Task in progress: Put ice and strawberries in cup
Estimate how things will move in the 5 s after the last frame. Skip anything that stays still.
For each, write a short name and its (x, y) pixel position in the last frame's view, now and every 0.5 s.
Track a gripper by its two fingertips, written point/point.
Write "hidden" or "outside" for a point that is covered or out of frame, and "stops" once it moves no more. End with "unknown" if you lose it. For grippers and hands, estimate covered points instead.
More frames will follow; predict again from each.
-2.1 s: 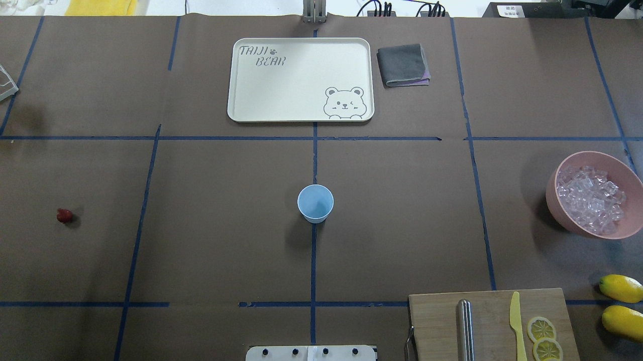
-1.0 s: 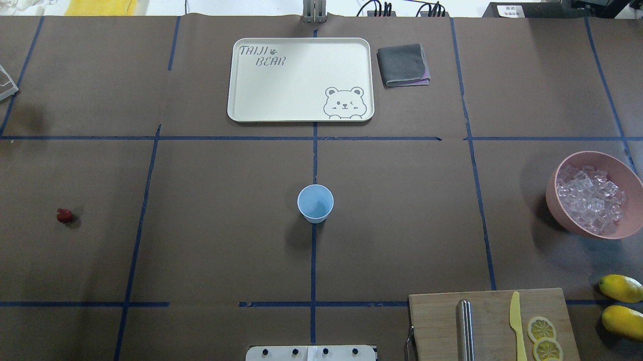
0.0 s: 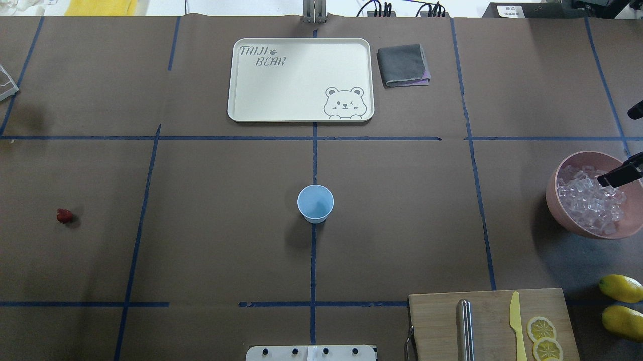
robot's right gripper: (601, 181)/(631, 162) (575, 181)/(604, 165) (570, 184)/(597, 170) (573, 189)/(597, 177) (574, 192)/(595, 182) (574, 194)/(587, 187) (579, 190)/(586, 187) (578, 165)/(586, 163) (520, 147)/(528, 145) (411, 167)/(420, 166) (334, 192)/(344, 192)

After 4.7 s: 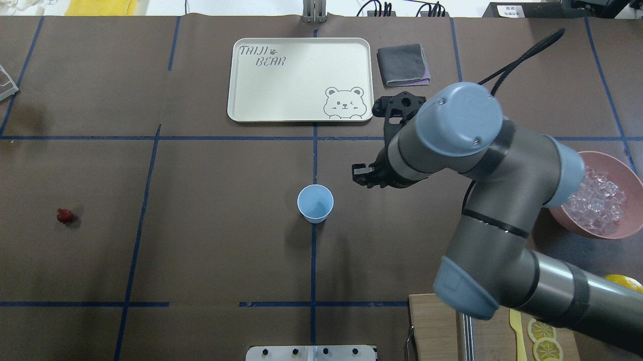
robot's right gripper: (373, 181)/(382, 181) (316, 199)/(326, 199) (312, 210)/(322, 209) (306, 206)/(333, 205) (359, 178)/(401, 174) (473, 155)/(515, 146) (568, 162)/(606, 152) (588, 176)/(624, 169) (594, 182)/(627, 177) (593, 185)/(623, 181) (595, 192)/(623, 188)

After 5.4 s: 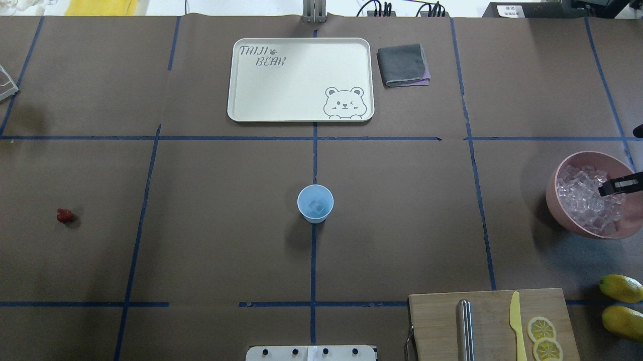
clear ice cube: (606, 194) (600, 182) (539, 162) (427, 166) hidden hidden hidden hidden (311, 212) stops
robot's right gripper: (600, 192)/(616, 189) (599, 184)/(612, 182) (553, 156)/(567, 154) (419, 163)/(433, 162) (328, 188)/(343, 188) (311, 205)/(326, 205) (302, 207)/(334, 207) (311, 196)/(354, 196) (413, 182)/(456, 174) (526, 179)/(565, 167) (570, 190)/(610, 180)

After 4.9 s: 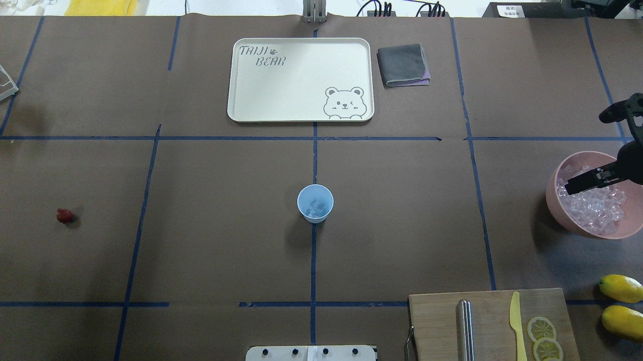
clear ice cube: (591, 209) (591, 209) (591, 209) (591, 209) (591, 209) (591, 209) (591, 209) (591, 208) (588, 202) (561, 174) (473, 163)
robot's right gripper: (566, 189)/(606, 177) (571, 190)/(608, 183) (578, 196)/(613, 190) (586, 201)/(617, 197) (586, 203)/(617, 198) (585, 204)/(613, 199) (583, 207)/(609, 202) (584, 208)/(605, 205) (587, 204)/(598, 202) (560, 172)/(571, 170) (454, 164)/(467, 162)

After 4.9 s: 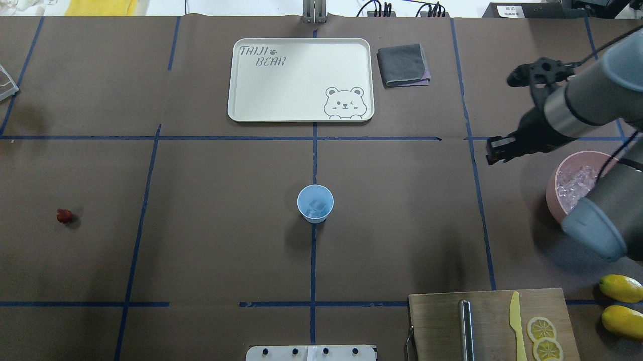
clear ice cube: (497, 159) (404, 173) hidden hidden hidden (320, 212) stops
robot's left gripper: outside outside outside outside outside outside outside outside outside outside outside/(22, 165)
robot's right gripper: (486, 161)/(498, 159) (378, 176)/(391, 175) (318, 197)/(332, 196) (312, 201)/(325, 200) (302, 205)/(332, 204) (301, 192)/(344, 191) (390, 139)/(434, 135) (549, 106)/(588, 93) outside outside outside

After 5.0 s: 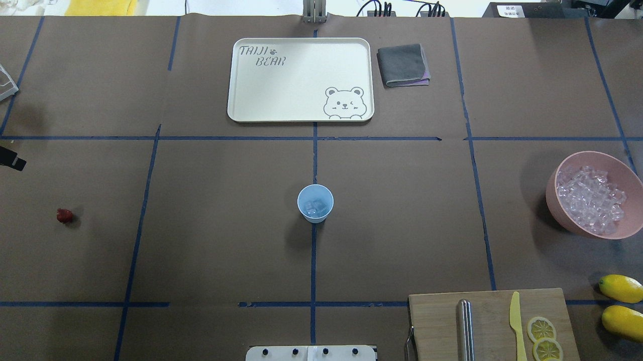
red strawberry: (65, 216) (65, 216) (65, 216) hidden hidden hidden hidden hidden hidden (236, 216) hidden
robot's left gripper: outside/(23, 165) (13, 184)/(48, 191) (35, 200)/(70, 207) (42, 209)/(77, 216) (50, 212)/(80, 217) (62, 215)/(74, 217) (68, 209)/(80, 212) (99, 188)/(112, 190) (173, 192)/(188, 192) (256, 211)/(272, 209) (308, 200)/(322, 197)

